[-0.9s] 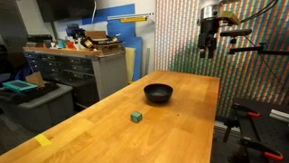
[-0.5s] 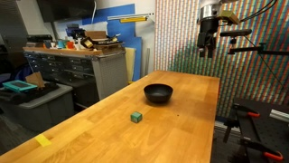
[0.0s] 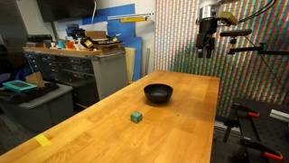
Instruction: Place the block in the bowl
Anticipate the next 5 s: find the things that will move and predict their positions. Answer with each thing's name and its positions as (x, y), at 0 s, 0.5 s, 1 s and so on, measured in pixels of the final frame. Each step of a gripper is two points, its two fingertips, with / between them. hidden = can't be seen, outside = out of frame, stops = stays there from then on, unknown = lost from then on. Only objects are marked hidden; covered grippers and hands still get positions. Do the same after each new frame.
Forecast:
green block: (136, 117) (136, 117) (136, 117) (136, 117) (136, 117) (136, 117) (137, 117) (137, 117) (138, 116) (138, 115) (138, 109)
gripper: (208, 58)/(201, 58) (197, 62)/(189, 63) (186, 70)/(177, 72) (173, 77)/(163, 81) (161, 86)/(151, 91) (153, 94)/(142, 101) (147, 101)/(135, 109) (145, 106)/(134, 115) (146, 111)/(136, 120) (141, 113)/(136, 118) (141, 109)/(136, 112)

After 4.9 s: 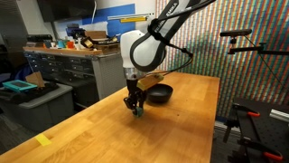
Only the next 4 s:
green block: (138, 112) (141, 91) (152, 77) (157, 80) (159, 84) (160, 87) (161, 90) (160, 92) (160, 94)
gripper: (141, 110)/(136, 114) (144, 90)/(139, 93) (155, 78)/(150, 79) (161, 80)/(156, 82) (162, 85)/(158, 86) (163, 88)/(159, 90) (164, 91)/(160, 92) (165, 91)/(158, 93) (165, 87)/(154, 90)

